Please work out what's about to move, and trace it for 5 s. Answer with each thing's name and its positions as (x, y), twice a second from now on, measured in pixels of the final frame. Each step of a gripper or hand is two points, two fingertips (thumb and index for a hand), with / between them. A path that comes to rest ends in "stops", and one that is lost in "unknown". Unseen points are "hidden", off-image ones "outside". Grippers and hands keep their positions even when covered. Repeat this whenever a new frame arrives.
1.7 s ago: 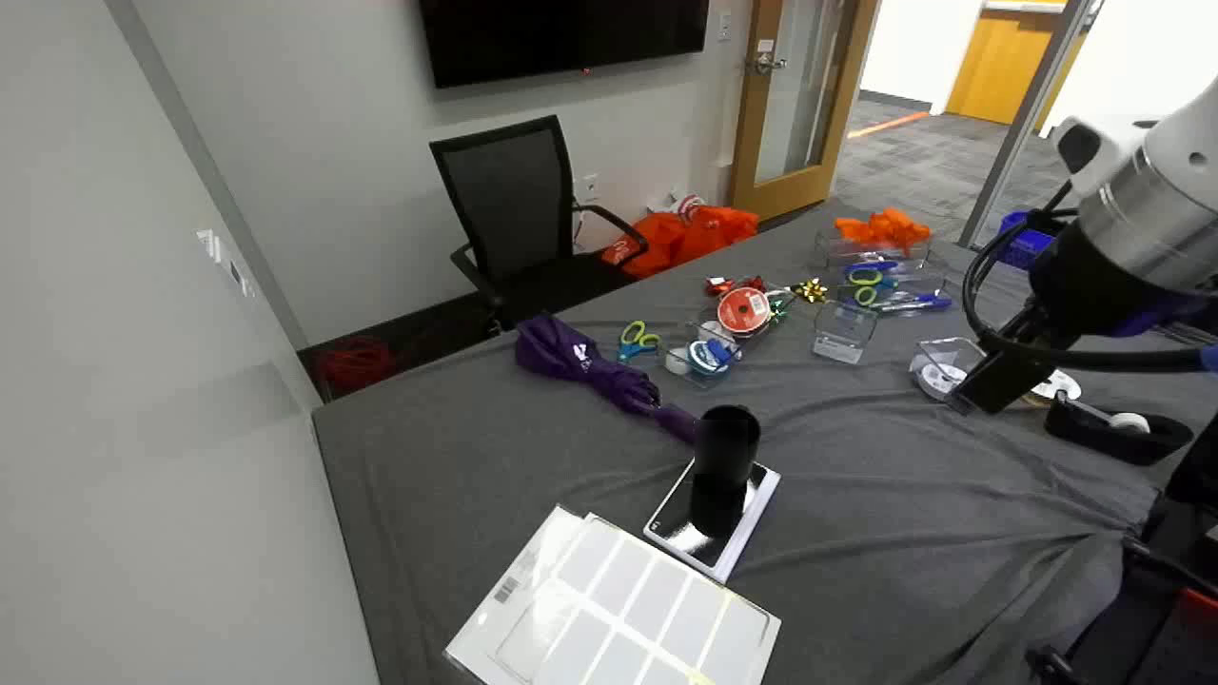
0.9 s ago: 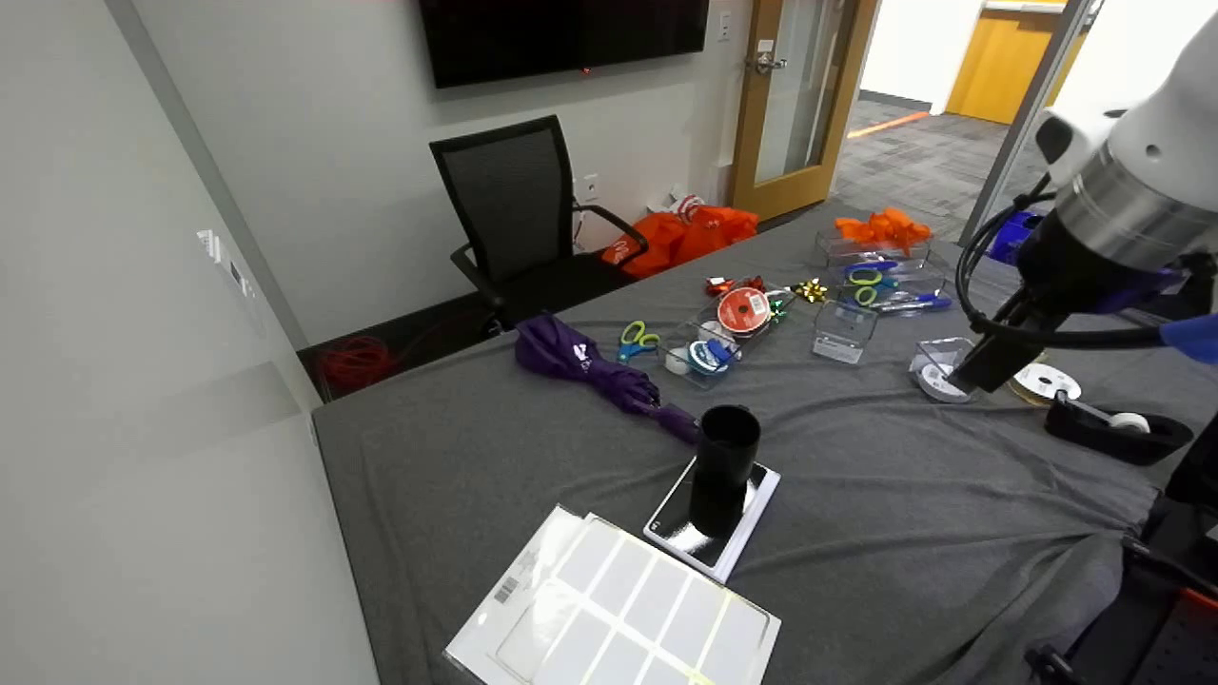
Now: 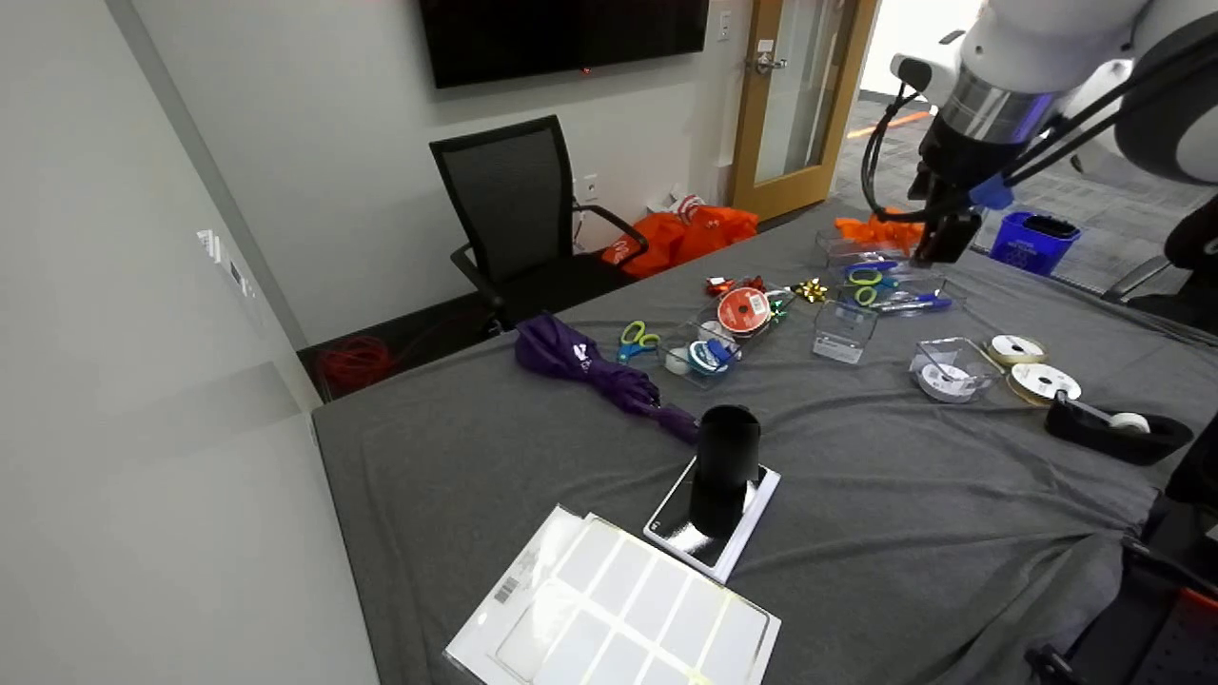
human hand: outside outside outside (1200, 195)/(1194, 210) (1214, 185)/(1210, 198) (1215, 173)/(1212, 187) (1207, 206)/(1209, 223) (1207, 233)/(1209, 250) (1183, 184)/(1186, 206) (1162, 172)/(1168, 197) (1143, 201)/(1155, 227)
gripper: (914, 196)/(918, 258) (912, 192)/(920, 256) (865, 208)/(884, 261) (822, 217)/(863, 257) (824, 195)/(876, 225) (822, 199)/(875, 228) (805, 244)/(861, 260) (767, 260)/(817, 279) (747, 284)/(794, 305) (747, 286)/(794, 307) (737, 318)/(783, 337)

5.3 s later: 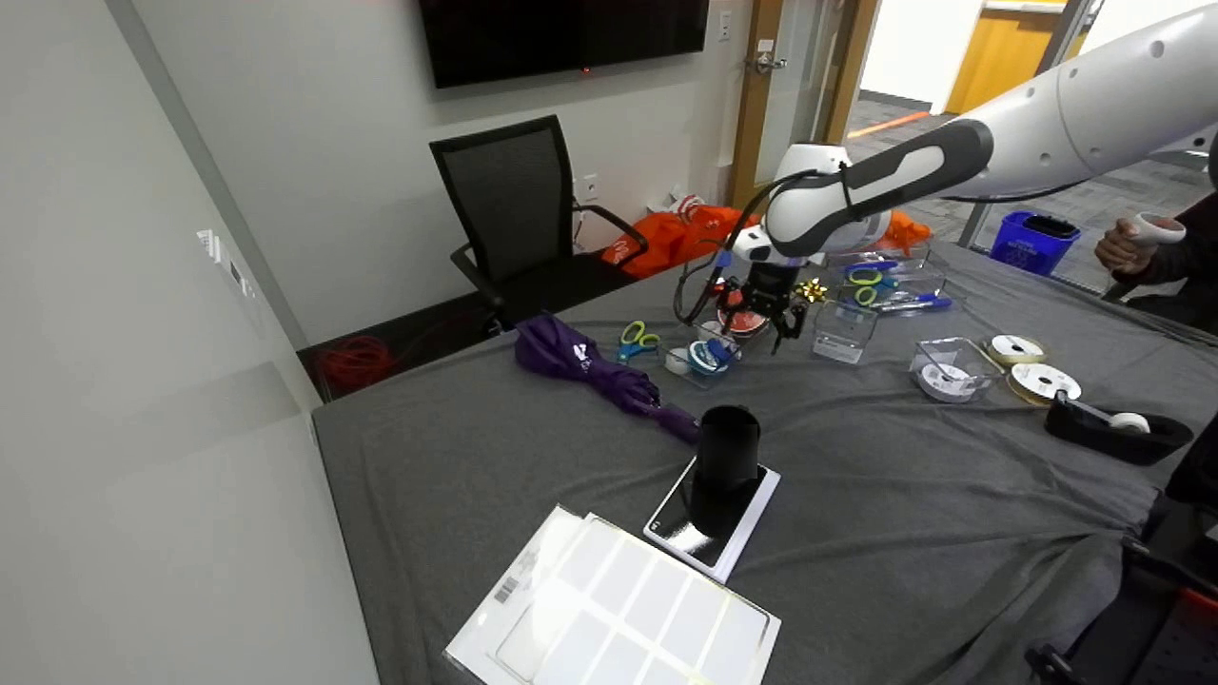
clear plastic organizer tray: (725, 341) (725, 341) (725, 341) (726, 341) (738, 346) (776, 357) (798, 365) (799, 370) (794, 377) (812, 397) (837, 411)
red ribbon spool: (744, 312) (743, 311) (742, 311) (741, 310) (750, 312) (777, 322) (793, 331) (792, 336) (782, 344) (789, 366) (815, 378)
teal ribbon spool: (708, 358) (709, 358) (709, 358) (711, 358) (731, 365) (786, 383) (820, 394) (830, 400) (830, 407) (853, 430) (880, 447)
blue-handled scissors: (719, 356) (720, 356) (721, 356) (723, 356) (740, 363) (796, 382) (829, 391) (837, 394) (837, 401) (863, 429) (894, 455)
red gift bow: hidden hidden hidden hidden hidden (753, 297) (757, 306) (752, 312) (737, 323) (733, 343) (755, 353)
human hand: (1130, 221)/(1146, 247) outside outside outside outside outside outside (1169, 192)/(1184, 215) outside outside outside
gripper: (728, 333)/(773, 351) (722, 351)/(755, 365) (730, 359)/(741, 363) (735, 357)/(738, 358) (756, 363)/(759, 363) (808, 373)/(812, 373) (844, 382)/(847, 381) (843, 380)/(846, 379) (838, 388)/(841, 386) (852, 405)/(854, 403) (880, 424)/(881, 422)

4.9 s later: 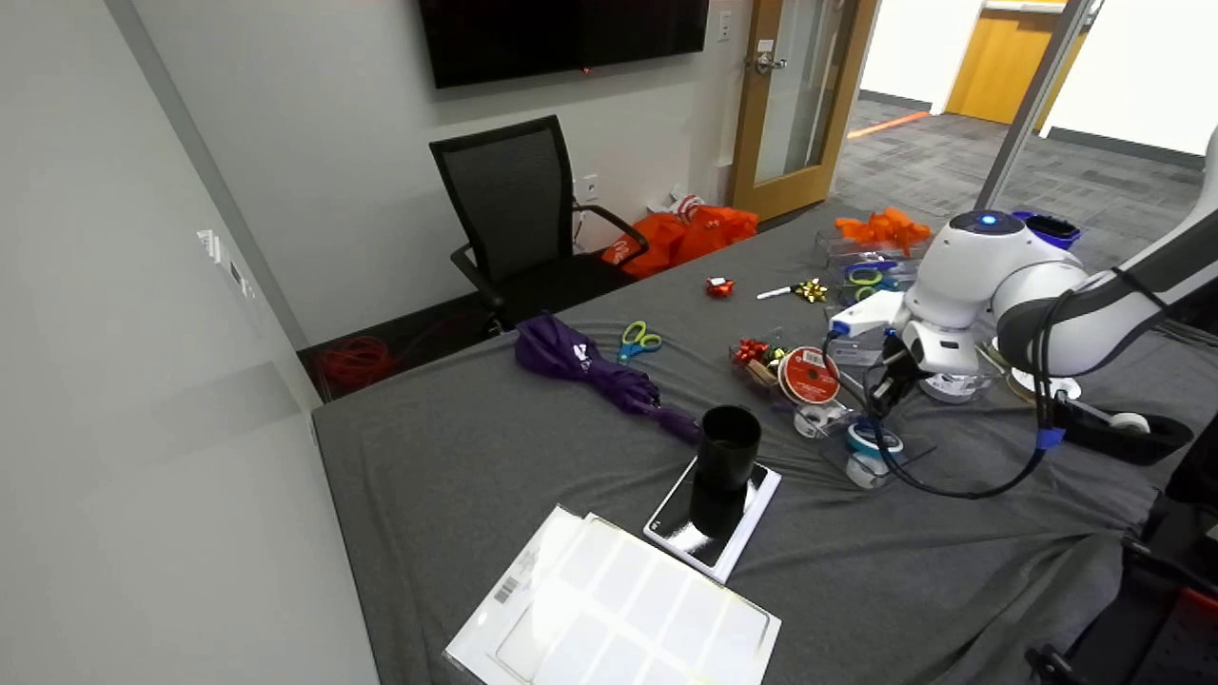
clear plastic organizer tray: (832, 409) (853, 418) (855, 424) stops
red ribbon spool: (809, 377) (830, 382) (833, 386) (841, 394) stops
teal ribbon spool: (875, 443) (893, 458) (887, 460) (889, 474) stops
blue-handled scissors: (889, 451) (908, 467) (908, 476) (913, 489) stops
red gift bow: (750, 352) (768, 356) (774, 357) stops
gripper: (872, 419)/(874, 417) (906, 456)/(919, 443) (917, 483)/(940, 453) (925, 495)/(946, 462) (924, 486)/(945, 453) (914, 474)/(938, 442) (905, 459)/(935, 431) (903, 459)/(933, 431) (870, 430)/(909, 419) (882, 442)/(927, 437) (882, 453)/(931, 451)

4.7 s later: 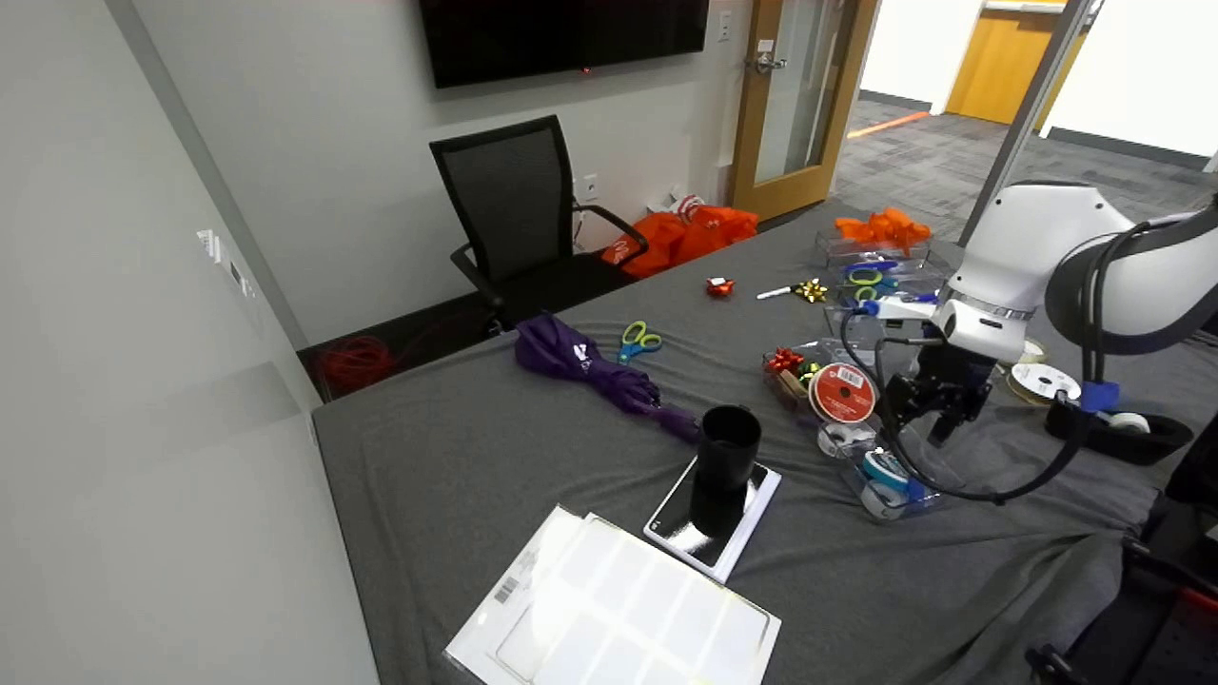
blue-handled scissors: (913, 489) (913, 489) (913, 489) (913, 489) (909, 489) (884, 479) (848, 464) (810, 472) (770, 504) (776, 514) (776, 514)
gripper: (882, 443)/(929, 440) (879, 458)/(930, 457) (872, 468)/(923, 468) (888, 485)/(934, 482) (903, 491)/(920, 489) (889, 481)/(890, 481) (854, 454)/(855, 454) (806, 468)/(807, 468) (777, 482)/(796, 485) (773, 455)/(810, 464) (782, 399)/(821, 409)

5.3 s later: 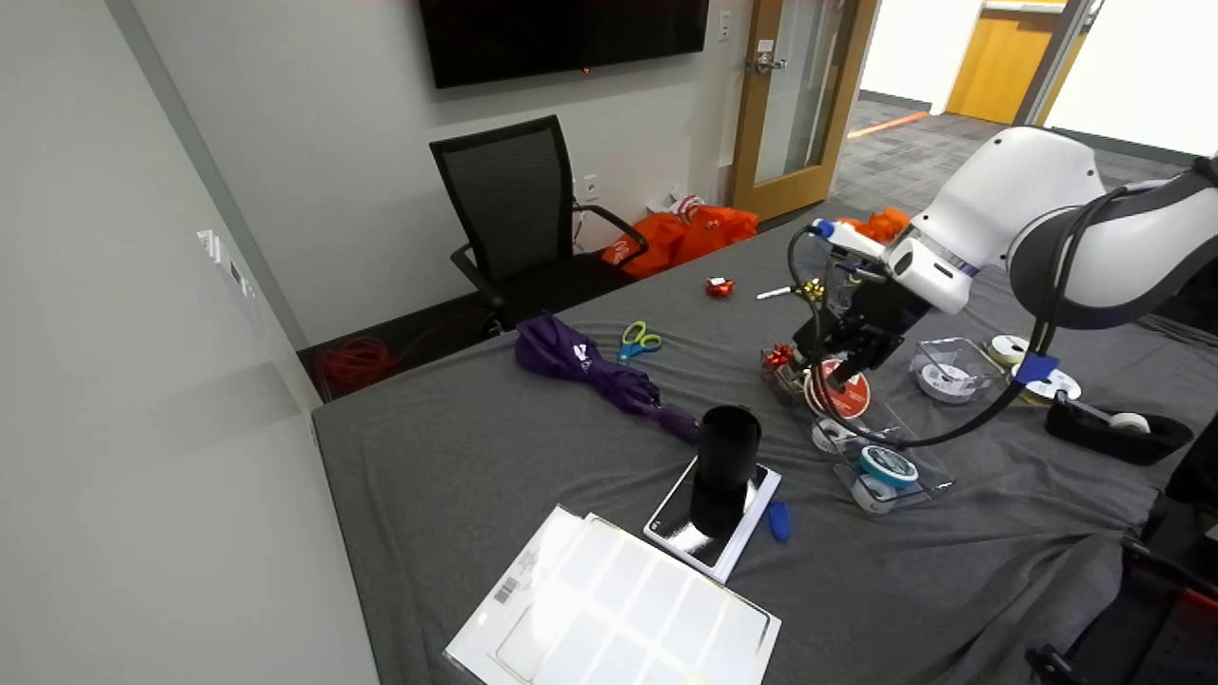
clear plastic organizer tray: (858, 428) (858, 428) (858, 428) (858, 428) (858, 428) (854, 426) (843, 421) (839, 419) (835, 421) stops
red ribbon spool: (837, 390) (837, 390) (837, 390) (837, 390) (837, 390) (833, 388) (822, 384) (818, 382) stops
teal ribbon spool: (887, 468) (887, 468) (887, 468) (887, 468) (888, 467) (885, 464) (877, 460) (875, 459) (868, 466) stops
gripper: (788, 373)/(827, 381) (832, 394)/(874, 391) (876, 437)/(906, 412) (886, 466)/(908, 432) (888, 481)/(906, 444) (871, 489)/(884, 450) (843, 462)/(855, 434) (839, 444)/(845, 437) (831, 470)/(852, 455) (816, 478)/(861, 461) (814, 466)/(864, 452)

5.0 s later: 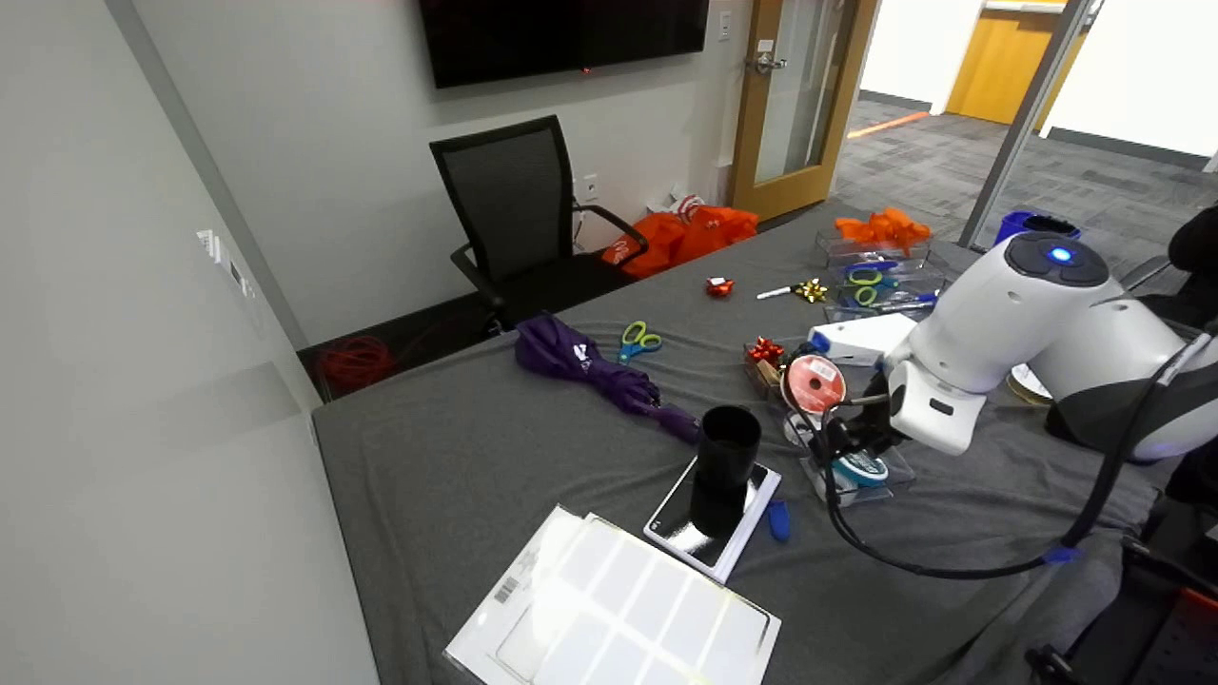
human hand: outside outside outside outside (1214, 160)/(1214, 179) (1215, 165)/(1214, 184) outside outside (1213, 212)/(1214, 232) (1212, 215)/(1214, 236) outside
gripper: (814, 466)/(864, 452) (832, 482)/(885, 462) (880, 519)/(936, 479) (897, 485)/(931, 426) (892, 457)/(918, 396) (863, 463)/(886, 403) (856, 466)/(877, 411) (851, 472)/(870, 421) (854, 482)/(872, 433) (849, 486)/(867, 439) (843, 479)/(863, 434)

